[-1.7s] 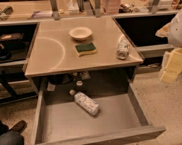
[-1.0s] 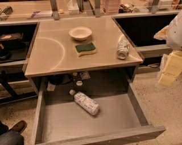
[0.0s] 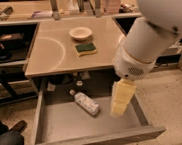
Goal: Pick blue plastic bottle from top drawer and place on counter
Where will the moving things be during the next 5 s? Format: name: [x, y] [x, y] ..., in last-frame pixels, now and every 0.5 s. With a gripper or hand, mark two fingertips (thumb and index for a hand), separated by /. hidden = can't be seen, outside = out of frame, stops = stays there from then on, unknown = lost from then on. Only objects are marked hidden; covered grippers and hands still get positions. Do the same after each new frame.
robot gripper with yellow fingers: [116, 116]/[116, 101] [112, 119]/[112, 103] [99, 119]/[103, 101] [82, 118]/[90, 99] [77, 118]/[87, 97] [77, 118]/[88, 97] [78, 118]/[90, 98] [80, 119]/[91, 99] [79, 120]/[90, 101] [80, 119]/[89, 102] [81, 118]/[88, 103]
human hand: outside outside outside [0, 101]/[2, 95] [1, 101]/[5, 96] [2, 101]/[10, 96] [5, 101]/[14, 96] [8, 102]/[17, 96] [10, 103]/[18, 97] [8, 104]/[16, 100] [5, 106]/[14, 103]

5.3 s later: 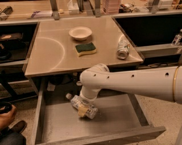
clear plastic bottle with blue label: [83, 106] [82, 107] [79, 105] [75, 101] [70, 95] [59, 82] [44, 65] [45, 63] [50, 58] [54, 54] [53, 53]
robot gripper with yellow fingers: [81, 117]/[88, 104] [82, 116]/[86, 106] [80, 114]/[84, 104] [77, 111]/[80, 101] [72, 106]/[76, 95] [60, 95]/[65, 83] [45, 76]/[49, 66] [45, 73]/[51, 63] [48, 68]/[55, 58] [51, 62]/[58, 53] [49, 60]/[57, 52]
human hand: [4, 108]/[13, 105] [0, 106]/[1, 104] outside outside outside outside outside outside outside outside outside

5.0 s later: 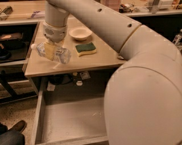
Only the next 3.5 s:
clear plastic bottle with blue label: [53, 53] [51, 51] [49, 50] [48, 51] [47, 52] stops
robot gripper with yellow fingers: [49, 60]/[57, 52] [48, 57]/[56, 50] [46, 56]/[54, 49] [45, 57]/[53, 49] [44, 57]/[52, 50] [43, 57]/[51, 49] [43, 57]/[51, 49] [37, 58]/[54, 48]

